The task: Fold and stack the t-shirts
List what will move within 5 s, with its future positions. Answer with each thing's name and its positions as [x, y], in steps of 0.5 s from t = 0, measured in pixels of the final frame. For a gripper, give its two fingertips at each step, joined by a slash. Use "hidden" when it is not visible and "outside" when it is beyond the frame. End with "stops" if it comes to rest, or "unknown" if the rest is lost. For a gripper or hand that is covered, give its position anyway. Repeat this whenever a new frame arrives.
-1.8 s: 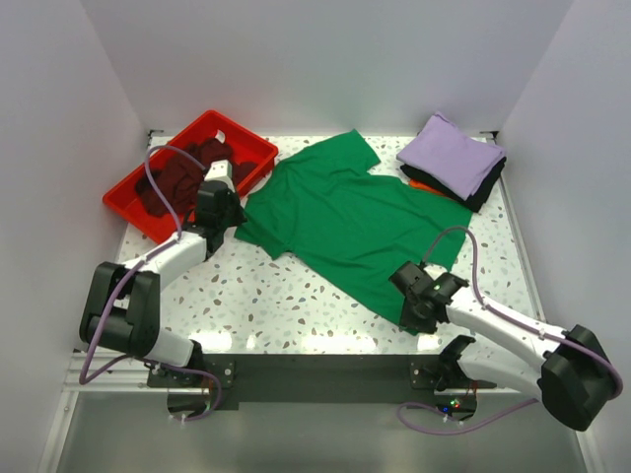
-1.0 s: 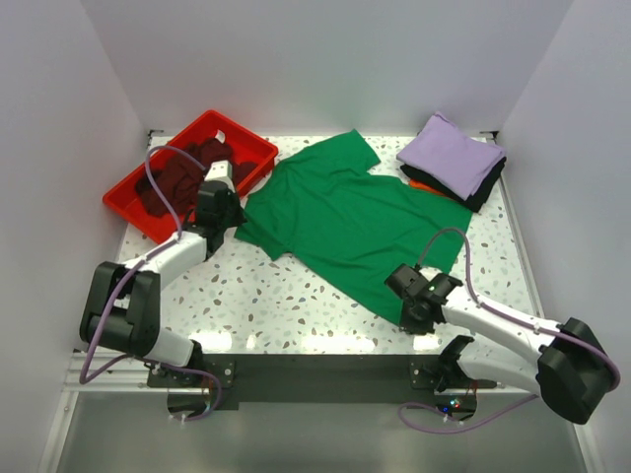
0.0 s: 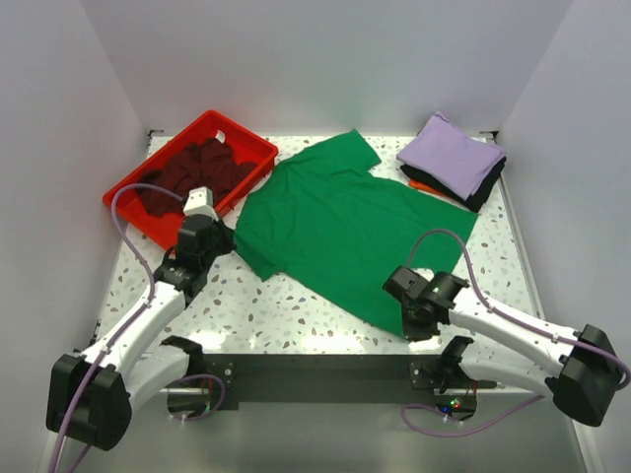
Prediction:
green t-shirt: [355, 230] [355, 227] [357, 219] [360, 218] [363, 217] [363, 217] [363, 217] [363, 217] [363, 217] [363, 222] [365, 234]
robot's left gripper: [231, 231]/[231, 231] [243, 217]/[243, 217] [257, 187]/[257, 187] [267, 169]/[267, 169] [275, 162]/[275, 162] [277, 158]/[277, 158] [271, 156]/[295, 153] [277, 183]/[300, 182] [279, 198]/[301, 197] [274, 206]/[297, 206] [267, 219]/[291, 220]
robot's right gripper: [412, 339]/[413, 339] [406, 321]/[407, 321] [425, 293]/[426, 294] [438, 284]/[438, 284] [445, 280]/[446, 280] [447, 278]/[448, 278] [434, 250]/[464, 264] [380, 260]/[410, 264] [377, 264]/[407, 270] [380, 269]/[409, 278] [384, 289]/[414, 299]

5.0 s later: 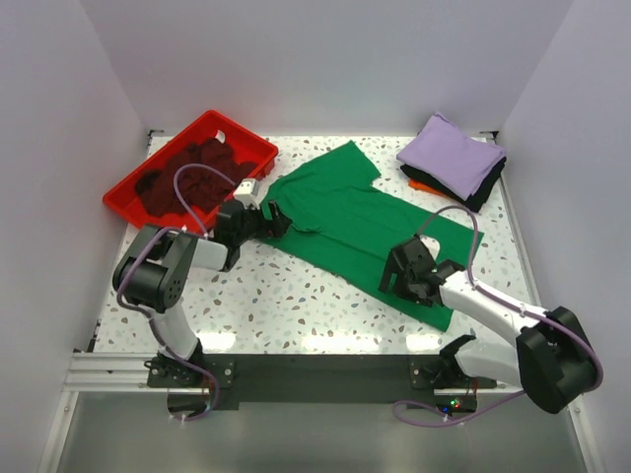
robot's left gripper: [267, 219]/[291, 220] [280, 222]/[305, 225] [287, 234]/[312, 235] [290, 232]/[315, 233] [285, 231]/[311, 232] [283, 232]/[309, 232] [296, 230]/[322, 233] [303, 227]/[329, 229] [313, 221]/[338, 224] [329, 212]/[353, 219] [339, 204]/[363, 214]

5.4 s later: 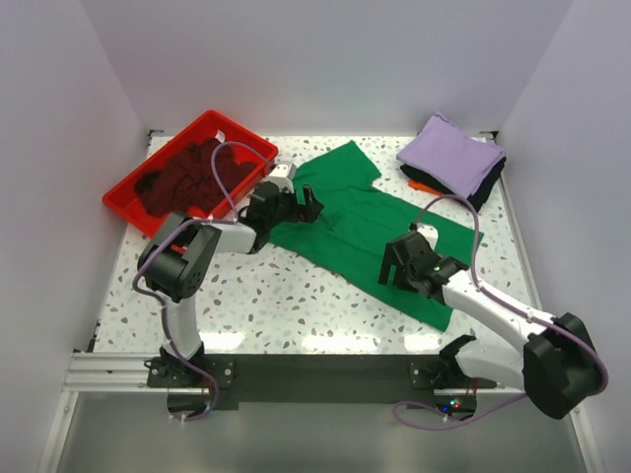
green t-shirt: [365, 234] [364, 235] [356, 250] [347, 263] [347, 263] [344, 267] [342, 277] [340, 284] stops
robot's left gripper: [298, 202]/[323, 206] [289, 219]/[315, 222] [278, 248]/[304, 250] [257, 265]/[286, 264] [279, 246]/[307, 249] [275, 258]/[302, 260] [274, 277]/[301, 277] [274, 290]/[303, 288] [268, 269]/[301, 270] [276, 210]/[308, 213] [281, 191]/[311, 196]
robot's right gripper: [384, 277]/[416, 283] [378, 275]/[409, 280] [378, 288]/[410, 295] [378, 274]/[410, 279] [364, 266]/[395, 269] [367, 274]/[397, 278] [368, 283]/[398, 289] [372, 291]/[401, 299] [382, 259]/[415, 267] [411, 218]/[443, 231] [442, 226]/[465, 240]

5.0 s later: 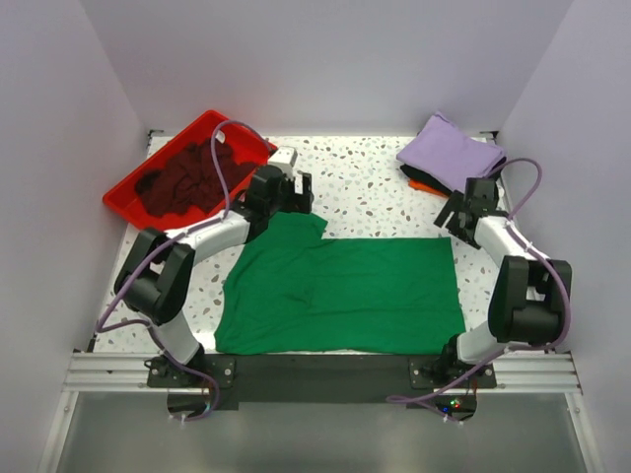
green t-shirt: [339, 288] [339, 288] [339, 288] [339, 288] [339, 288] [339, 288] [339, 288] [339, 288] [339, 285] [339, 258] [340, 262]
robot's left gripper: [283, 192]/[312, 197] [273, 195]/[302, 200] [269, 193]/[299, 199] [269, 197]/[299, 204] [268, 193]/[293, 196] [278, 191]/[291, 192] [275, 195]/[288, 195] [282, 196]/[282, 196] [284, 192]/[284, 192] [289, 160]/[289, 160] [275, 184]/[275, 184]
robot's right gripper: [441, 225]/[466, 239] [443, 234]/[457, 243] [443, 236]/[454, 242] [448, 237]/[448, 237] [446, 237]/[446, 237] [443, 237]/[443, 237] [441, 237]/[441, 237] [441, 237]/[441, 237] [440, 233]/[440, 233] [441, 212]/[441, 212] [445, 215]/[446, 215]

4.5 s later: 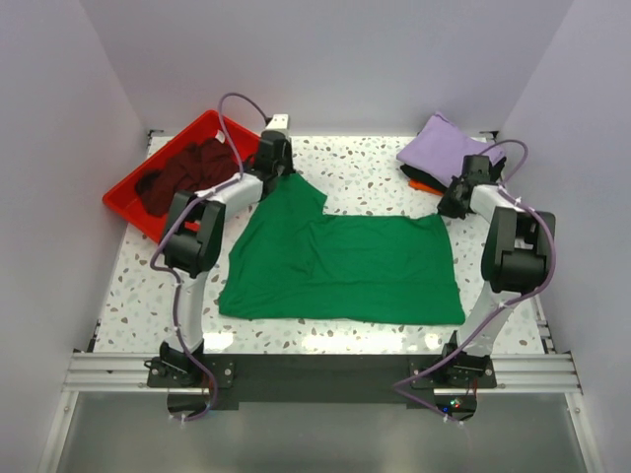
green t-shirt: [339, 258] [340, 262] [341, 268] [341, 276] [341, 279] stops
robot's left gripper: [289, 160]/[289, 160] [275, 184]/[275, 184] [262, 215]/[262, 215] [251, 229]/[251, 229] [248, 238]/[248, 238] [245, 245]/[245, 245] [233, 253]/[252, 252] [235, 263]/[255, 260] [239, 252]/[257, 250] stops
robot's right gripper: [441, 212]/[441, 212] [445, 215]/[446, 215] [449, 233]/[449, 233] [455, 242]/[455, 242] [458, 251]/[458, 251] [460, 258]/[460, 258] [455, 250]/[478, 264] [364, 243]/[388, 243] [292, 247]/[308, 241] [285, 255]/[296, 251] [291, 255]/[291, 255]

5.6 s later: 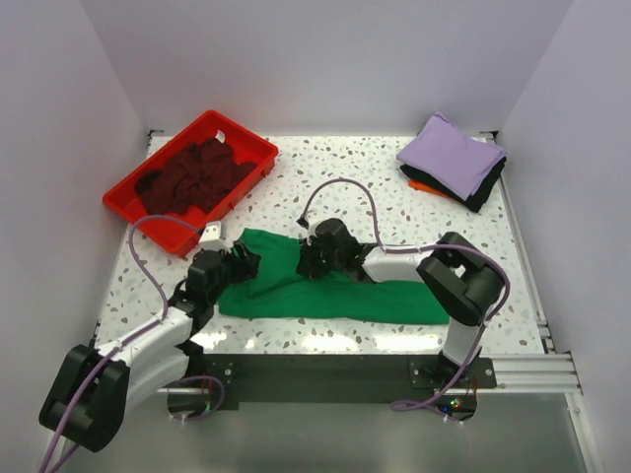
green t-shirt: [341, 281] [341, 281] [341, 281] [341, 281] [341, 281] [343, 281] [351, 277] [358, 275] [357, 273] [355, 272] [352, 270]
robot's left gripper: [240, 258]/[259, 256] [240, 259]/[259, 256] [239, 259]/[259, 257] [239, 259]/[258, 257] [243, 260]/[263, 259] [268, 258]/[287, 259] [279, 249]/[297, 249] [294, 226]/[312, 226] [290, 214]/[313, 214] [280, 235]/[304, 236] [290, 220]/[312, 220]
robot's right gripper: [297, 270]/[298, 270] [302, 279]/[309, 274] [297, 272]/[307, 265] [292, 284]/[301, 277] [308, 286]/[319, 278] [356, 253]/[372, 251] [361, 263]/[378, 262] [367, 271]/[384, 272] [367, 270]/[387, 271] [359, 269]/[384, 268] [356, 276]/[381, 275]

